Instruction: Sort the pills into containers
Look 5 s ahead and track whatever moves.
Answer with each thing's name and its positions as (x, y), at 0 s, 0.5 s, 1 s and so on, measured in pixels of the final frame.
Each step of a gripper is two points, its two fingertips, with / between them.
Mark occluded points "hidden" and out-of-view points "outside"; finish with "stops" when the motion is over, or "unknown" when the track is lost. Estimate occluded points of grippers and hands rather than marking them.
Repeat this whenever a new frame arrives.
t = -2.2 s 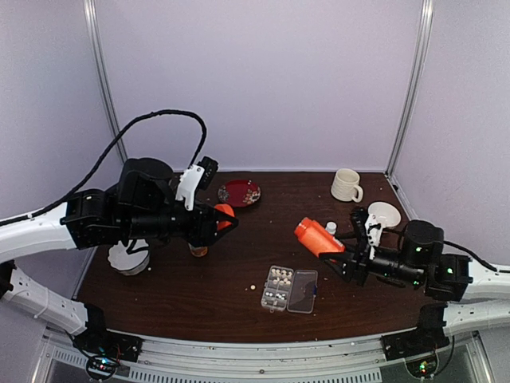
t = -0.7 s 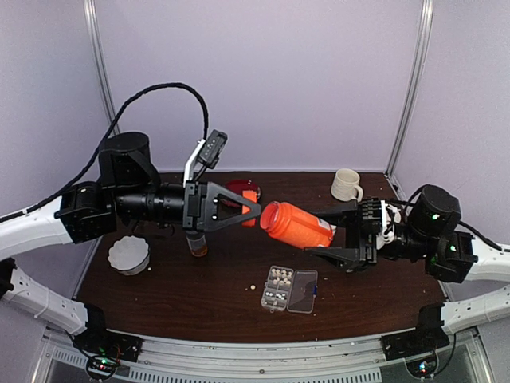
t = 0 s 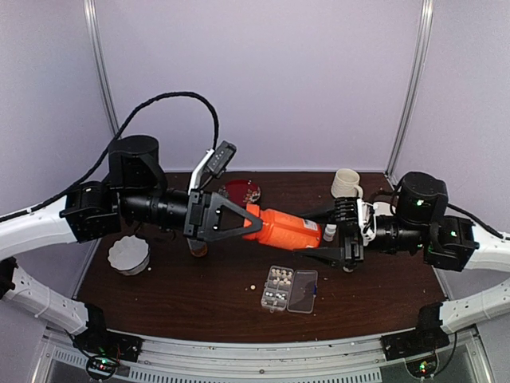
orange pill bottle: (288, 230) (280, 227) (280, 229) (276, 231) (275, 239) (276, 248) (283, 247) (286, 227) (284, 220) (281, 222) (278, 223)
orange bottle cap: (252, 222) (249, 223) (247, 227) (245, 225) (246, 231) (248, 241) (254, 242) (258, 223) (255, 217) (252, 220) (249, 221)
robot's left gripper: (258, 224)/(261, 225) (253, 228)/(260, 225) (252, 227)/(257, 233) (257, 213)/(250, 244) (257, 224)/(245, 246) (265, 223)/(245, 245) (238, 198)/(231, 251) (215, 182)/(230, 205) (241, 212)/(254, 202) (240, 218)/(254, 205) (241, 222)/(255, 210)
robot's right gripper: (294, 251)/(295, 220) (287, 244)/(289, 213) (286, 248)/(285, 217) (287, 249)/(283, 224) (285, 255)/(280, 238) (287, 259)/(281, 244) (296, 262)/(292, 241) (295, 238)/(296, 213) (293, 240)/(293, 210) (288, 242)/(288, 212) (285, 243)/(286, 213)

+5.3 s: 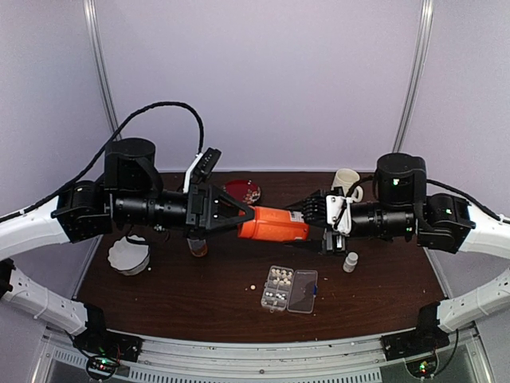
orange pill bottle: (276, 224) (274, 229) (272, 235) (270, 241) (272, 241) (276, 242) (283, 228) (286, 220) (280, 225) (276, 223) (274, 221)
orange bottle cap: (247, 222) (244, 226) (242, 231) (240, 236) (244, 233) (248, 236) (255, 223) (257, 215) (252, 222) (248, 219) (246, 217)
robot's left gripper: (244, 222)/(253, 215) (244, 221)/(252, 221) (246, 212)/(245, 241) (247, 224)/(237, 254) (252, 229)/(243, 239) (256, 222)/(241, 246) (214, 174)/(232, 226) (229, 203)/(245, 205) (241, 217)/(257, 209) (246, 222)/(256, 216) (246, 220)/(254, 219)
robot's right gripper: (284, 241)/(285, 211) (283, 244)/(283, 214) (282, 248)/(280, 222) (282, 255)/(277, 233) (282, 253)/(280, 235) (288, 254)/(285, 237) (298, 248)/(296, 225) (294, 240)/(293, 213) (290, 241)/(288, 213) (285, 238)/(284, 211) (284, 238)/(282, 210)

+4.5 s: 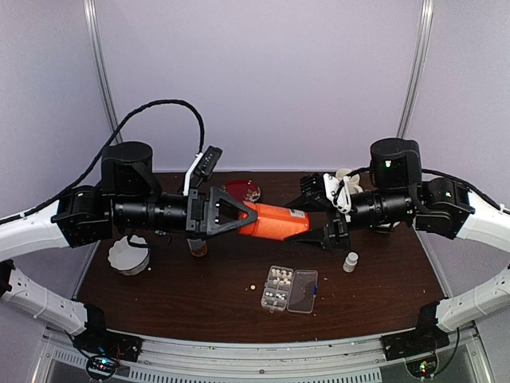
orange pill bottle: (276, 223) (274, 221) (257, 225) (228, 225) (229, 228) (229, 229) hidden hidden hidden hidden hidden
orange bottle cap: (248, 219) (246, 217) (234, 217) (222, 213) (227, 216) (228, 216) hidden hidden hidden hidden hidden
robot's left gripper: (246, 222)/(256, 216) (246, 220)/(254, 219) (224, 211)/(238, 214) (219, 213)/(234, 220) (222, 219)/(236, 226) (215, 213)/(237, 226) (238, 240)/(249, 247) (246, 269)/(257, 276) (248, 282)/(258, 288) (247, 285)/(256, 290) (249, 288)/(254, 291)
robot's right gripper: (285, 238)/(284, 211) (284, 238)/(282, 210) (286, 250)/(290, 210) (297, 262)/(308, 233) (306, 268)/(318, 244) (310, 264)/(323, 239) (314, 269)/(327, 245) (318, 270)/(330, 247) stops

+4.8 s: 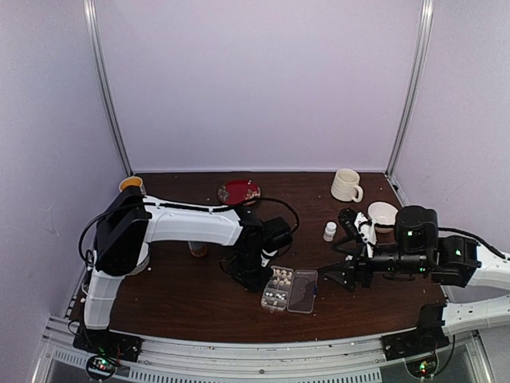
robot's left gripper: (248, 287)/(254, 291) (249, 288)/(253, 291) (252, 288)/(254, 290) (266, 275)/(268, 277) (276, 272)/(279, 274) (271, 271)/(281, 277) (251, 281)/(256, 283) (256, 289)/(256, 289) (264, 290)/(264, 290) (270, 292)/(270, 292) (273, 292)/(273, 292)
robot's right gripper: (319, 270)/(331, 247) (319, 271)/(330, 248) (319, 272)/(330, 249) (326, 264)/(338, 241) (330, 260)/(343, 237) (329, 265)/(343, 245) (334, 289)/(345, 284) (331, 299)/(331, 299) (312, 295)/(312, 295) (297, 289)/(297, 289) (289, 293)/(289, 293)

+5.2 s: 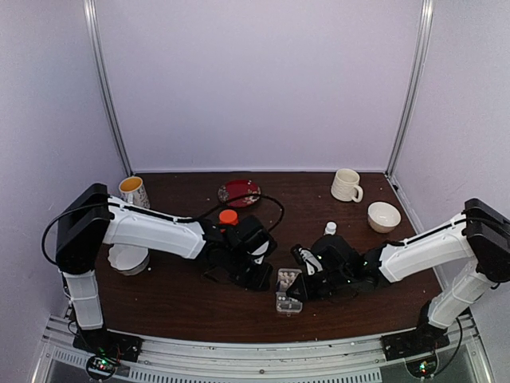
robot's left gripper: (267, 287)/(268, 288) (274, 282)/(279, 283) (285, 287)/(286, 287) (282, 288)/(282, 288) (282, 288)/(282, 288) (282, 287)/(282, 287) (267, 284)/(267, 284) (268, 290)/(269, 291) (270, 290)/(270, 290) (236, 242)/(248, 245) (145, 205)/(179, 211)
robot's right gripper: (288, 293)/(288, 293) (288, 292)/(288, 292) (289, 291)/(289, 291) (292, 291)/(292, 291) (296, 287)/(308, 285) (288, 287)/(299, 286) (288, 287)/(297, 286) (287, 288)/(297, 286) (288, 287)/(298, 285) (304, 245)/(331, 237) (376, 205)/(409, 200)

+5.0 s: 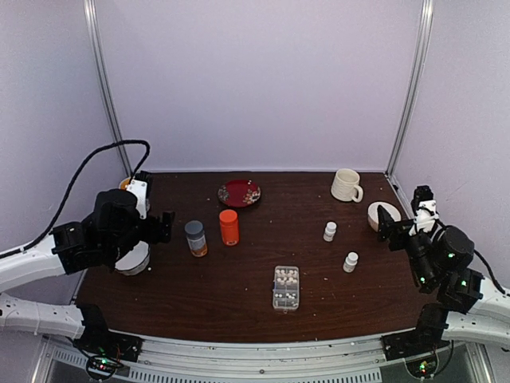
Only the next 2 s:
robot's left gripper: (140, 206)/(173, 214) (98, 204)/(130, 206) (97, 217)/(126, 218) (104, 209)/(132, 211) (107, 205)/(134, 209)
robot's right gripper: (380, 207)/(412, 203) (395, 205)/(423, 207) (390, 207)/(418, 211) (389, 199)/(416, 203) (388, 199)/(416, 203)

